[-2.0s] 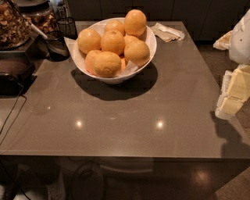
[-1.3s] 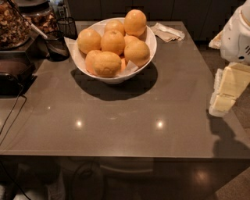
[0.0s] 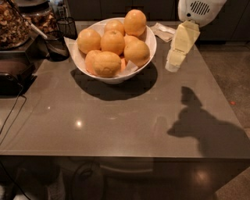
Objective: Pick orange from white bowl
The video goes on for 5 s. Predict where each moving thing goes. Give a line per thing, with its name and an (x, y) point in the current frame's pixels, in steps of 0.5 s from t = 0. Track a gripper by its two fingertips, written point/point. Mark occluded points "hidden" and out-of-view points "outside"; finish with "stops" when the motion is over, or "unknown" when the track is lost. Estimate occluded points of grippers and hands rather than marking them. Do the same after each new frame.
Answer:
robot gripper: (171, 70)/(181, 14) (143, 55)/(160, 9) (122, 46)/(145, 9) (109, 41)/(137, 11) (104, 39)/(139, 14) (105, 41)/(134, 22) (105, 43)/(130, 27) (105, 44)/(128, 31) (105, 46)/(127, 34) (105, 48)/(126, 36) (105, 48)/(127, 37)

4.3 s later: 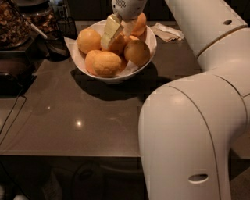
robot gripper: (105, 48)/(126, 36) (105, 48)/(126, 37) (106, 48)/(127, 37) (106, 48)/(127, 38) (105, 49)/(126, 38) (105, 49)/(125, 38) (104, 50)/(125, 38) (106, 49)/(124, 37) (104, 47)/(123, 36) (112, 33)/(120, 29) (116, 25)/(119, 23)

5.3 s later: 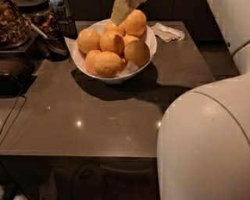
robot gripper: (116, 25)/(119, 23) (116, 25)/(119, 23) (109, 29)/(125, 20) (104, 29)/(133, 11) (100, 31)/(135, 8) (96, 35)/(132, 8) (94, 38)/(130, 11) (93, 41)/(128, 16) (95, 42)/(127, 21) (98, 42)/(127, 25) (102, 43)/(127, 30)

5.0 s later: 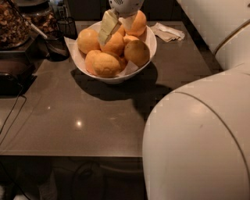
orange: (112, 43) (112, 43) (112, 43) (112, 43) (112, 43) (112, 43) (112, 43) (111, 41) (110, 38) (108, 34) (105, 28)
robot gripper: (102, 43)/(127, 30) (103, 45)/(126, 33) (104, 47)/(125, 36) (104, 49)/(124, 38) (104, 49)/(123, 39) (104, 50)/(123, 39) (104, 49)/(123, 38) (103, 47)/(122, 37) (101, 42)/(120, 32) (98, 36)/(118, 26) (96, 29)/(116, 20)

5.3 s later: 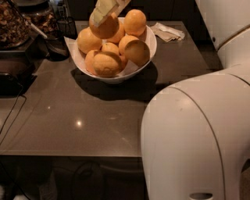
orange: (104, 25) (104, 28) (109, 36) (112, 43) stops
robot gripper: (95, 25)/(114, 16) (96, 17)/(107, 14) (99, 13)/(104, 12) (101, 12)/(105, 9) (97, 13)/(107, 8) (94, 15)/(109, 7) (86, 14)/(119, 0) (84, 14)/(119, 0) (84, 18)/(119, 0) (84, 24)/(119, 4) (88, 34)/(120, 15)

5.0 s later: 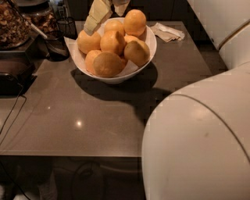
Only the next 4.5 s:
robot gripper: (88, 34)/(120, 15) (89, 39)/(118, 21) (92, 40)/(118, 24) (95, 41)/(119, 26) (100, 42)/(121, 28) (101, 45)/(121, 32) (101, 48)/(121, 35) (103, 49)/(120, 37) (104, 50)/(120, 38) (104, 51)/(119, 39)

